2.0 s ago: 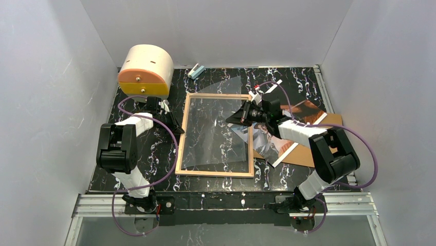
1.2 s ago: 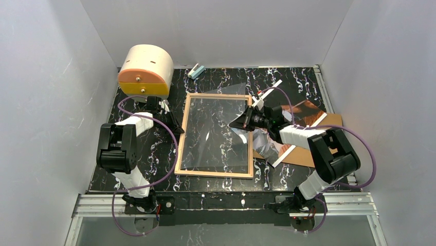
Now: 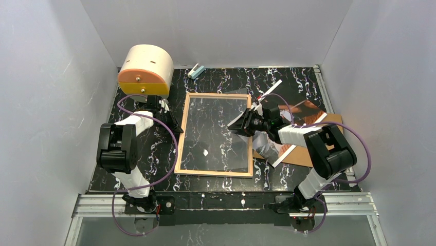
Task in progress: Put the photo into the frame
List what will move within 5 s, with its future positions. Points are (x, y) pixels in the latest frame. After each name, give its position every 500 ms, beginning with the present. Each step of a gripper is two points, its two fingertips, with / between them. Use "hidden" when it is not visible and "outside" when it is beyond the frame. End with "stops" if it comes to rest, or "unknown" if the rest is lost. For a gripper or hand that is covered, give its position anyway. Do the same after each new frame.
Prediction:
wooden picture frame: (216, 135) (216, 135) (216, 135) (216, 135) (216, 135) (216, 135) (216, 135) (216, 135) (212, 135) (205, 137) (203, 137)
clear glazing sheet: (216, 132) (216, 134) (216, 134) (216, 134) (216, 134) (216, 134) (216, 134) (216, 134) (212, 135) (205, 137) (203, 137)
robot's left gripper: (181, 133)/(183, 131) (180, 134)/(184, 131) (181, 132)/(185, 131) (181, 132)/(184, 131) (180, 132)/(183, 132) (180, 132)/(183, 132) (181, 133)/(185, 132) (181, 134)/(189, 133) (177, 134)/(187, 131) (172, 141)/(184, 138) (162, 140)/(179, 135)
robot's right gripper: (228, 127)/(232, 130) (229, 130)/(232, 134) (230, 132)/(232, 134) (230, 132)/(232, 135) (230, 132)/(233, 135) (237, 129)/(243, 133) (251, 129)/(258, 133) (250, 134)/(257, 138) (245, 134)/(252, 138) (236, 138)/(243, 141) (235, 129)/(247, 134)

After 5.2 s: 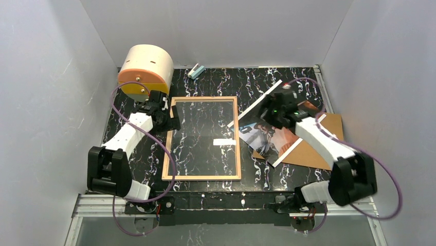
photo print with white back: (277, 122) (277, 122) (276, 120) (275, 120) (275, 120) (275, 119) (276, 116) (281, 112) (287, 107) (286, 98) (266, 100)
robot's left gripper: (161, 133)/(179, 129) (167, 124)/(186, 120) (179, 121)/(195, 116) (226, 112)/(241, 110) (257, 141)/(267, 143) (257, 143)/(266, 144) (256, 142)/(265, 144) (255, 122)/(266, 130) (252, 117)/(260, 131) (250, 112)/(261, 127) (225, 90)/(241, 95)
robot's right gripper: (256, 115)/(270, 122) (279, 144)/(290, 156) (273, 156)/(282, 168) (270, 150)/(275, 161) (269, 151)/(273, 158) (270, 150)/(272, 155) (279, 138)/(280, 139) (288, 127)/(288, 127) (291, 114)/(291, 114) (287, 100)/(287, 100) (270, 90)/(270, 90)

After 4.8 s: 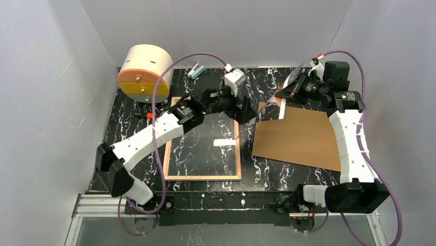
photo print with white back: (285, 93) (244, 109) (224, 113) (236, 115) (204, 136) stops
robot's left gripper: (243, 102)/(257, 113) (201, 84)/(219, 81) (164, 90)/(185, 82) (179, 91)/(197, 80) (171, 94)/(188, 82) (166, 101)/(183, 90) (173, 116)/(187, 106) (183, 113)/(186, 110) (187, 108)/(189, 108) (189, 110)/(191, 108) (184, 117)/(188, 115)
robot's right gripper: (276, 94)/(276, 94) (248, 95)/(248, 95) (241, 113)/(241, 113) (230, 113)/(230, 113) (203, 136)/(203, 136) (197, 132)/(197, 132) (194, 133)/(194, 133) (192, 135)/(193, 135) (204, 126)/(217, 125) (234, 112)/(245, 119) (237, 121)/(249, 128)

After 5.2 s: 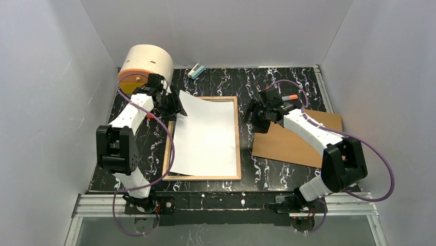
brown backing board: (299, 136) (299, 136) (299, 136) (299, 136) (299, 136) (299, 136) (299, 136) (298, 136) (298, 136) (293, 136) (287, 137)
robot's left gripper: (178, 119)/(187, 115) (178, 124)/(180, 122) (175, 123)/(177, 122) (162, 120)/(173, 116) (184, 111)/(199, 107) (238, 122)/(253, 124) (255, 110)/(269, 116) (259, 102)/(273, 109) (263, 99)/(275, 108) (258, 108)/(267, 114) (245, 111)/(253, 117)
robot's right gripper: (240, 123)/(252, 130) (241, 127)/(250, 131) (242, 127)/(250, 131) (246, 129)/(256, 134) (287, 120)/(303, 130) (302, 134)/(316, 148) (295, 138)/(305, 153) (279, 147)/(287, 164) (275, 152)/(282, 169) (271, 152)/(280, 167) (261, 154)/(272, 168)

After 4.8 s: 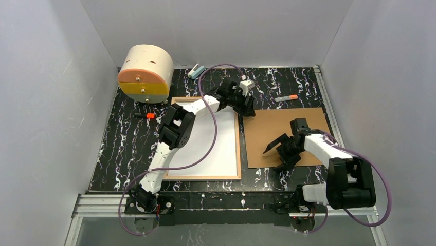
brown backing board: (287, 137) (286, 137) (284, 137) (283, 137) (283, 136) (282, 134) (275, 134) stops
robot's left gripper: (247, 110)/(256, 116) (244, 111)/(255, 119) (250, 110)/(259, 116) (250, 110)/(255, 112) (250, 109)/(256, 112) (248, 106)/(254, 109) (236, 113)/(243, 116) (226, 107)/(236, 108) (219, 119)/(232, 116) (226, 122)/(234, 117) (231, 123)/(236, 117)

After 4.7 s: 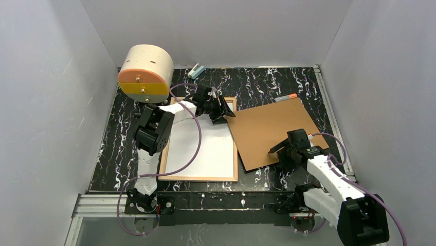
brown backing board: (275, 133) (275, 129) (276, 126) (269, 117) (260, 108) (256, 105) (255, 103) (255, 100) (252, 93) (244, 81) (238, 66)
grey marker with orange cap: (285, 98) (285, 98) (285, 97) (280, 92) hidden hidden hidden hidden hidden (272, 88) hidden
robot's left gripper: (228, 121)/(235, 116) (233, 122)/(236, 118) (234, 116)/(235, 115) (230, 99)/(230, 98) (224, 88)/(225, 87) (217, 84)/(217, 83) (216, 86)/(216, 85) (215, 86)/(215, 85) (211, 82)/(215, 74) (187, 60)/(195, 46) (168, 74)/(181, 60)
robot's right gripper: (270, 153)/(277, 165) (268, 152)/(275, 164) (268, 151)/(276, 164) (274, 116)/(288, 129) (252, 120)/(268, 113) (245, 139)/(255, 126) (253, 133)/(260, 122) (264, 118)/(264, 118) (263, 107)/(263, 107) (259, 95)/(259, 95) (252, 85)/(252, 85)

